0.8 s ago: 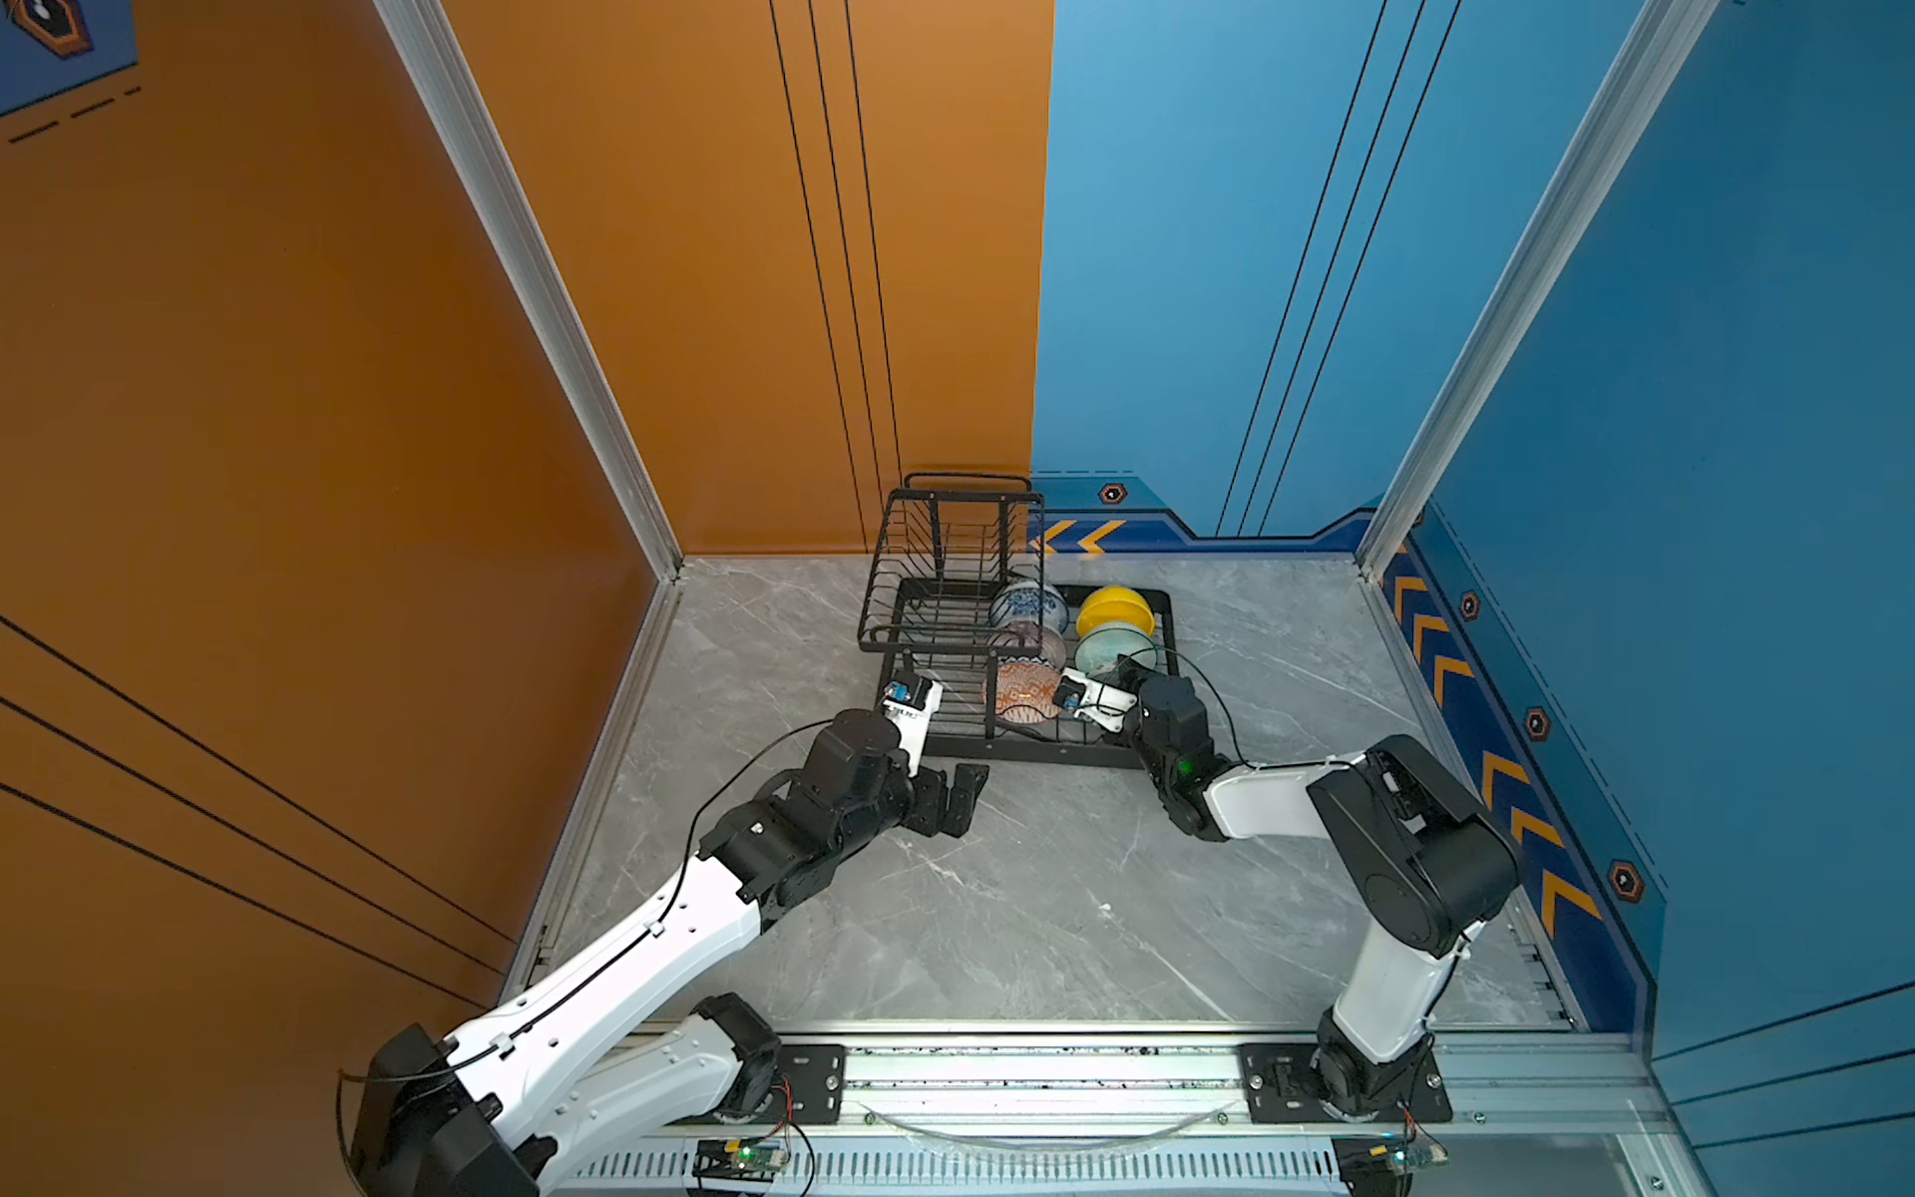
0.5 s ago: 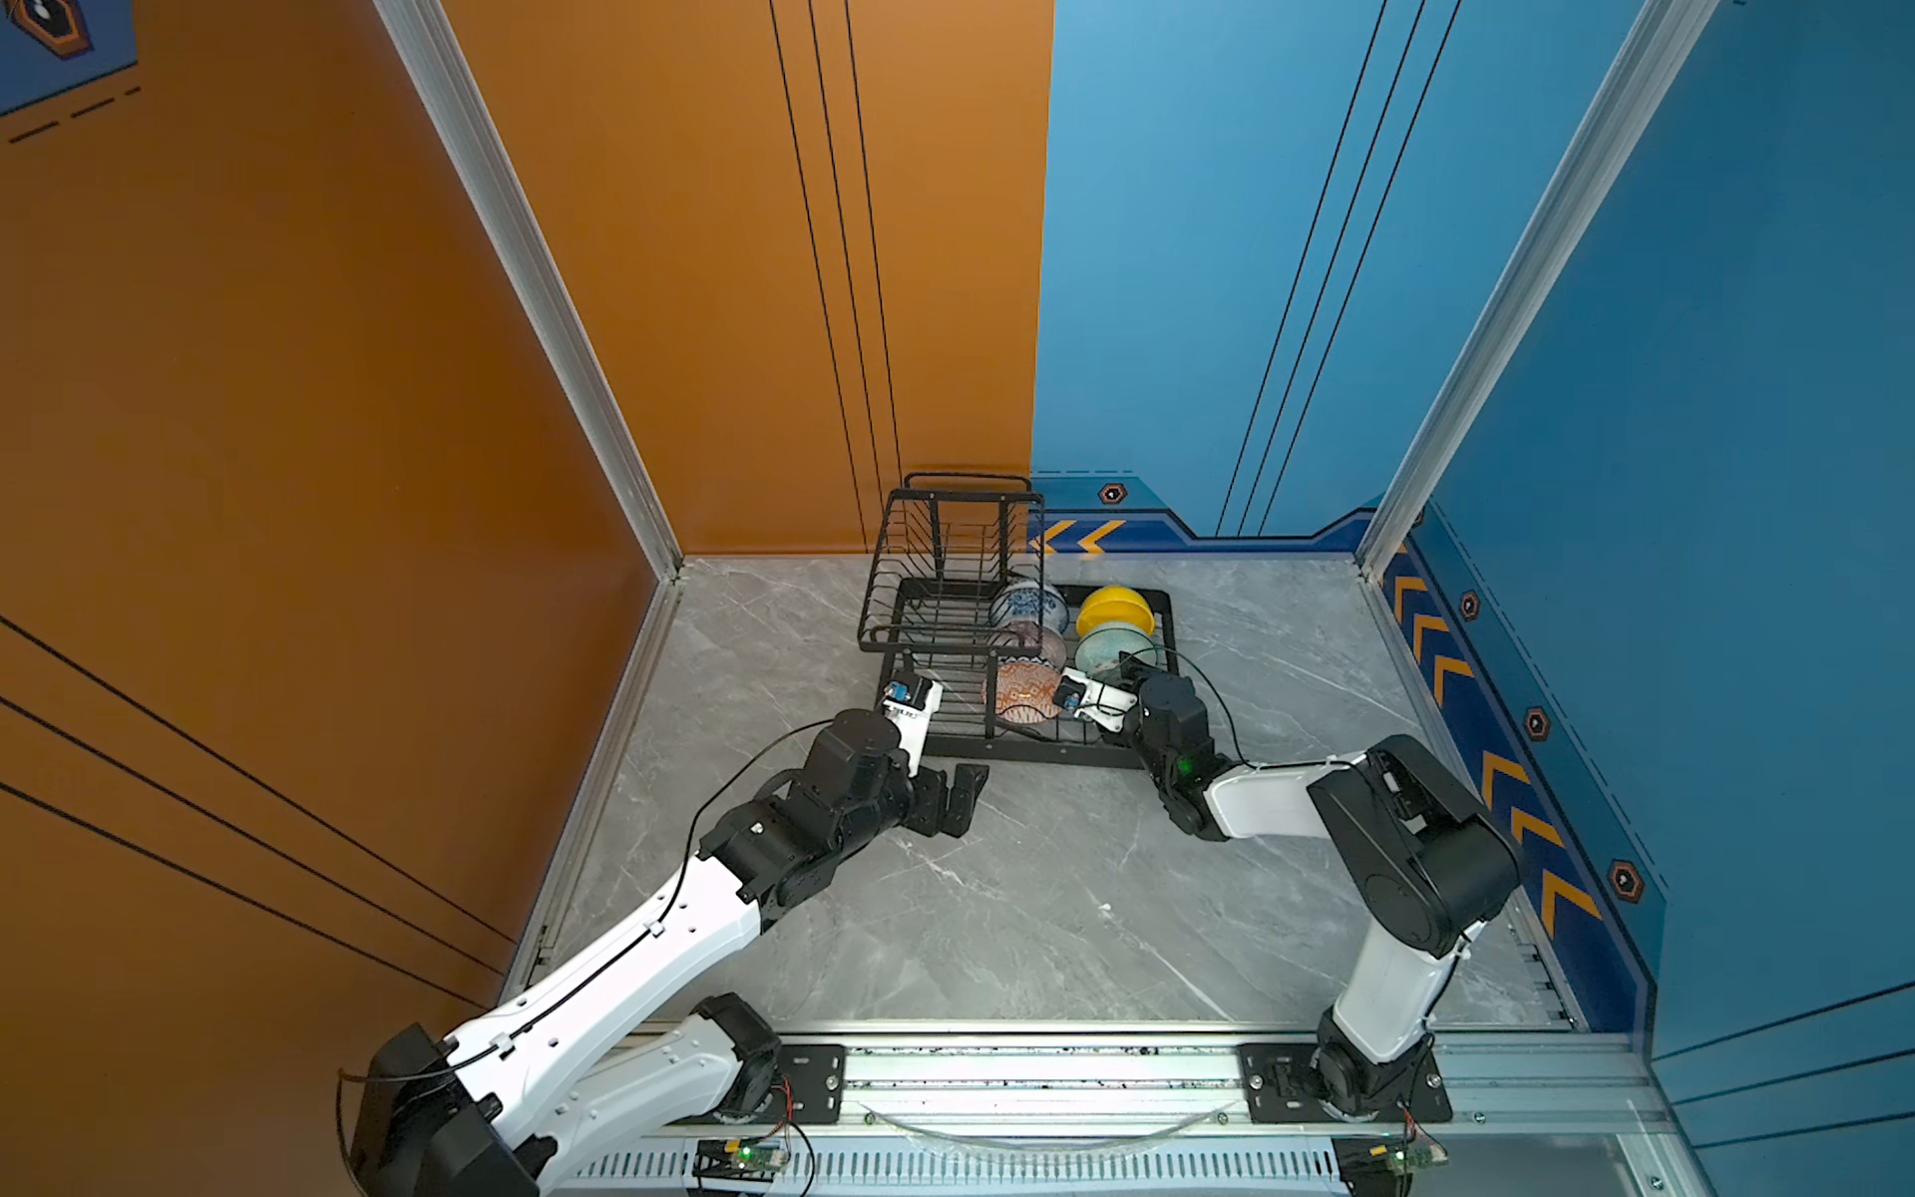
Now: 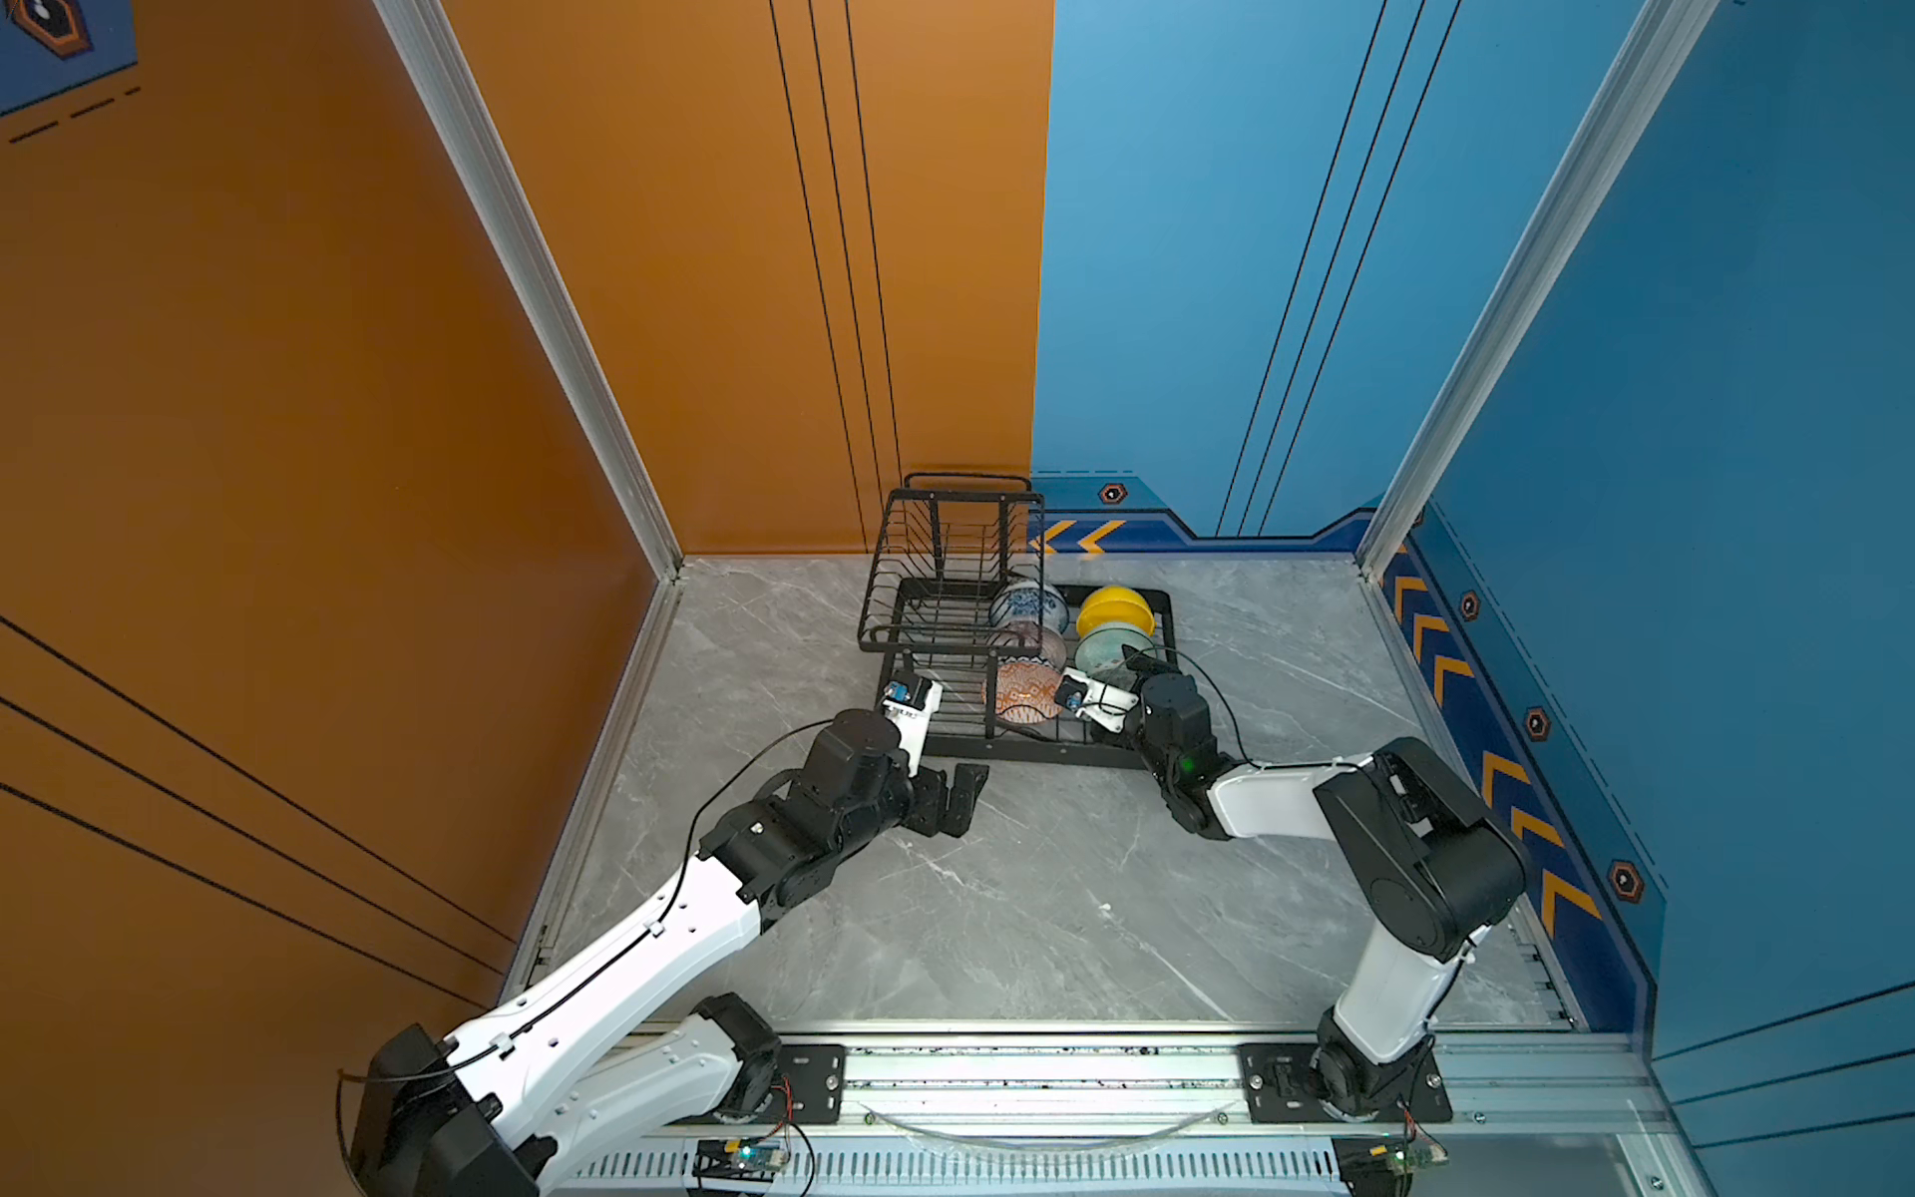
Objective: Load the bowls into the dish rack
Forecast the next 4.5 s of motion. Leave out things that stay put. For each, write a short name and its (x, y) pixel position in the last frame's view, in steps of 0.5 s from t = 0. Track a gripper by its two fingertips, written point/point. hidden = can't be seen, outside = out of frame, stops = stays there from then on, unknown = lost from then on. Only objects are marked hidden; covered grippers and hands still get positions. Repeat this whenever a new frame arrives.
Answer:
robot's left gripper: (914, 747)/(985, 773) (912, 747)/(984, 773) (904, 743)/(976, 767) (827, 719)/(907, 732) (699, 783)/(780, 760) (710, 779)/(785, 759) (731, 726)/(804, 715) (743, 724)/(814, 718) (758, 720)/(829, 720) (760, 722)/(830, 722)
robot's right gripper: (1100, 697)/(1126, 649) (1101, 701)/(1138, 643) (1108, 708)/(1148, 648) (1201, 663)/(1281, 631) (1268, 721)/(1350, 732) (1254, 722)/(1331, 736) stops

